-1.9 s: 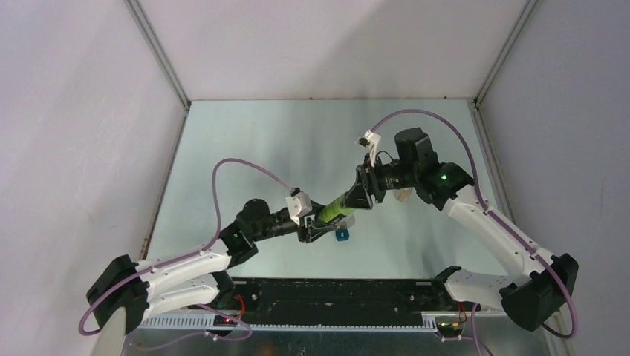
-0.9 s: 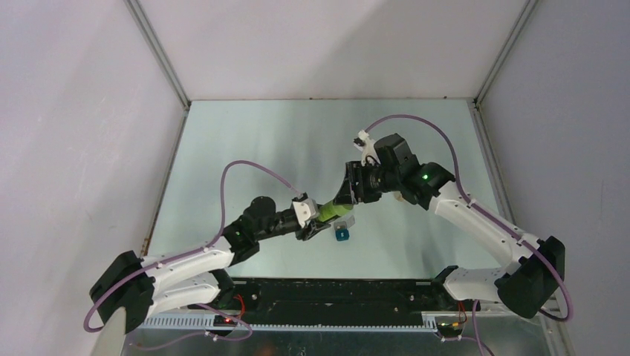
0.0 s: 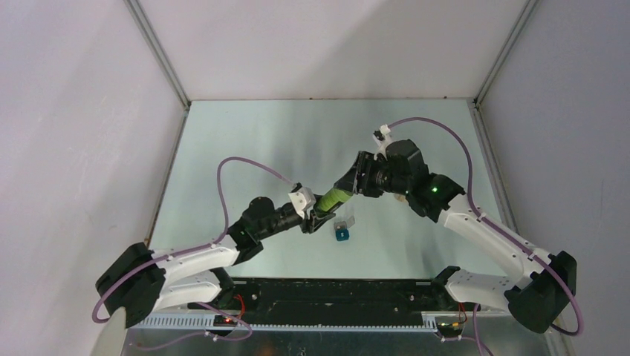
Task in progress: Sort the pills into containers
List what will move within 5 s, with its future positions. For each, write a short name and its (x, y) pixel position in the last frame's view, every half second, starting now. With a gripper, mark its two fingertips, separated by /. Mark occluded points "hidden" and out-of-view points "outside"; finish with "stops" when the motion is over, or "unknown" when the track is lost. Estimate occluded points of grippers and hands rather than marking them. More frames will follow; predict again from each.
robot's right gripper: (336, 186)/(347, 188) (339, 180)/(358, 178) (336, 181)/(351, 177) (342, 165)/(361, 166) (348, 188)/(360, 173) (336, 188)/(349, 176) (341, 170)/(358, 168) (346, 190)/(356, 175) (337, 190)/(346, 181) (343, 174)/(360, 170) (347, 210)/(357, 191)

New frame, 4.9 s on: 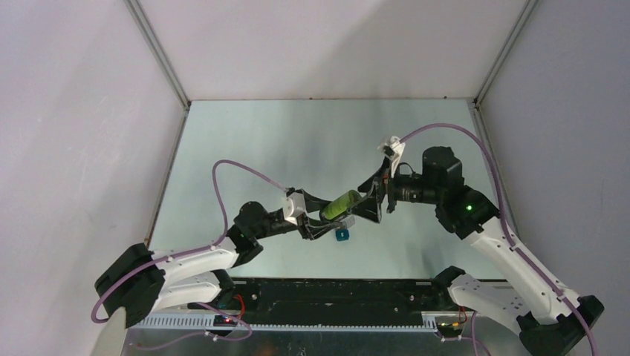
green pill bottle: (341, 206) (337, 201) (338, 204) (339, 204) (336, 204) (333, 200) (335, 201) (335, 202) (329, 198) stops
robot's left gripper: (338, 206)/(342, 221) (336, 203)/(340, 217) (335, 202)/(340, 216) (335, 204)/(340, 219) (334, 205)/(339, 220) (328, 202)/(335, 215) (332, 204)/(338, 218) (335, 206)/(339, 220) (325, 199)/(332, 212) (327, 198)/(334, 212) (320, 187)/(335, 210)
robot's right gripper: (347, 207)/(358, 188) (343, 197)/(352, 190) (337, 185)/(354, 179) (349, 209)/(355, 190) (346, 198)/(350, 189) (334, 182)/(349, 181) (340, 204)/(349, 189) (342, 205)/(348, 194) (331, 196)/(341, 191) (320, 198)/(337, 191) (331, 187)/(345, 184)

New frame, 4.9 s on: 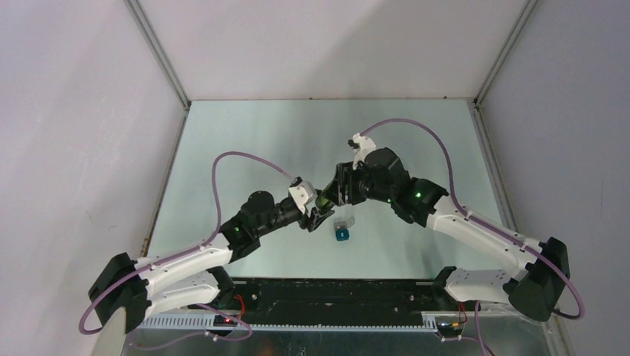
green pill bottle: (328, 197) (354, 182) (365, 177) stops
teal and clear pill box: (343, 230) (343, 230) (343, 230) (343, 230) (343, 230) hidden hidden hidden hidden (328, 233) (326, 233)
robot's left gripper: (323, 192)/(334, 210) (293, 175)/(317, 191) (283, 175)/(310, 185) (282, 180)/(309, 188) (280, 185)/(306, 188) (277, 190)/(302, 191) (275, 192)/(300, 192) (275, 193)/(300, 193) (276, 201)/(299, 196) (295, 206)/(316, 199) (312, 212)/(331, 207)
robot's right gripper: (325, 192)/(338, 189) (360, 171)/(374, 171) (361, 174)/(375, 174) (355, 169)/(380, 169) (345, 212)/(370, 209) (336, 237)/(360, 233) (337, 237)/(354, 234) (337, 236)/(348, 233) (333, 234)/(343, 228) (330, 243)/(336, 232) (329, 243)/(333, 231)

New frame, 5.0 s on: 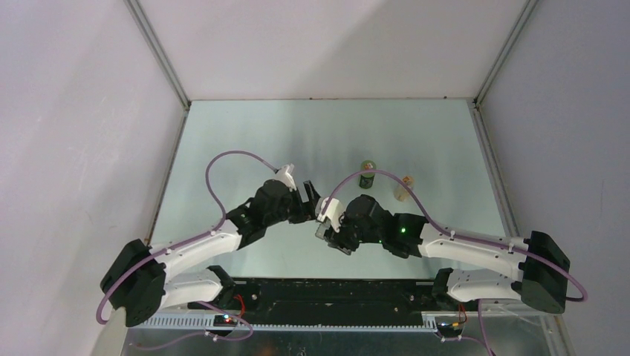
teal and clear pill box: (326, 233) (329, 219) (332, 209) (334, 202) (333, 199) (333, 199) hidden hidden hidden (339, 212) (339, 212)
robot's left gripper: (314, 212)/(333, 208) (318, 209)/(334, 206) (320, 202)/(331, 198) (323, 200)/(329, 197) (326, 197)/(327, 197) (318, 199)/(328, 193) (292, 204)/(308, 196) (289, 210)/(306, 201) (292, 212)/(309, 204) (299, 212)/(314, 205) (319, 216)/(332, 212)
robot's right gripper: (329, 243)/(333, 231) (330, 228)/(336, 217) (331, 218)/(339, 210) (331, 212)/(339, 205) (330, 211)/(338, 204) (330, 210)/(339, 203) (336, 214)/(346, 209) (336, 218)/(346, 214) (332, 218)/(349, 213) (336, 211)/(351, 208) (344, 213)/(354, 212)

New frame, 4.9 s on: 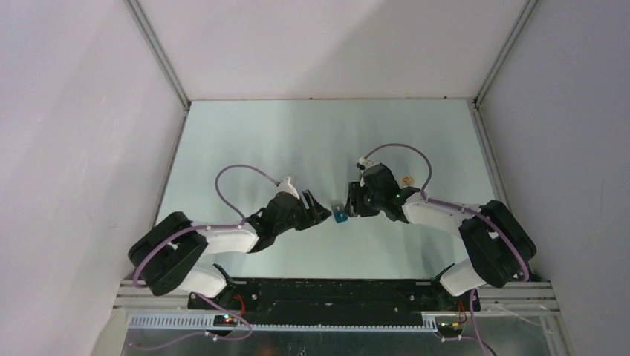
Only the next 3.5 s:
robot's left gripper: (317, 217)/(330, 212) (329, 217)/(336, 214) (331, 219)/(335, 218) (333, 216)/(338, 214) (336, 214)/(338, 214) (332, 214)/(337, 212) (295, 186)/(318, 182) (242, 187)/(267, 180)
robot's right gripper: (344, 212)/(355, 211) (343, 215)/(351, 214) (343, 214)/(350, 214) (343, 214)/(348, 214) (343, 213)/(347, 213) (343, 212)/(347, 212) (359, 187)/(371, 187) (432, 172)/(462, 179)

